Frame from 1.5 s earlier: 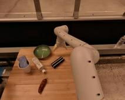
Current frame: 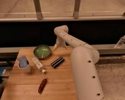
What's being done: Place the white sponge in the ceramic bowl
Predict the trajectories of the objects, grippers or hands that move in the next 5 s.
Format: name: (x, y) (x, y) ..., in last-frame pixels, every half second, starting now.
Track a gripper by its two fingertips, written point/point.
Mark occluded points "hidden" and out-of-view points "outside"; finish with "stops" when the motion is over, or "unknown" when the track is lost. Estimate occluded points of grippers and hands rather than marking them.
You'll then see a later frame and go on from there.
robot's right gripper: (55, 51)/(65, 50) (55, 51)/(65, 50) (54, 50)/(65, 48) (47, 46)/(58, 42) (40, 47)/(51, 41) (36, 48)/(46, 41) (36, 48)/(46, 41) (33, 47)/(44, 41) (30, 48)/(40, 41) (24, 53)/(34, 44) (20, 58)/(29, 49)

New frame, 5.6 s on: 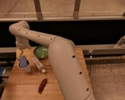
blue-grey sponge: (23, 62) (23, 62) (23, 62) (24, 62) (23, 61) (23, 59) (23, 57) (27, 50) (31, 47) (38, 48) (39, 48)
robot's right gripper: (19, 59)/(28, 50) (18, 60)/(27, 51) (19, 62)/(27, 53) (20, 62)/(27, 56) (22, 60)/(24, 58) (22, 58)/(23, 57) (22, 55)/(23, 54) (27, 48)/(27, 48) (32, 45)/(32, 44) (39, 46)/(39, 45) (40, 46)/(41, 46)

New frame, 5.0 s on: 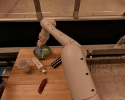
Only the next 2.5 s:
robot's right gripper: (40, 46)/(41, 46) (40, 46)/(41, 46) (41, 46)/(42, 45) (41, 46)/(42, 45) (40, 46)/(43, 45) (37, 47)/(46, 44)

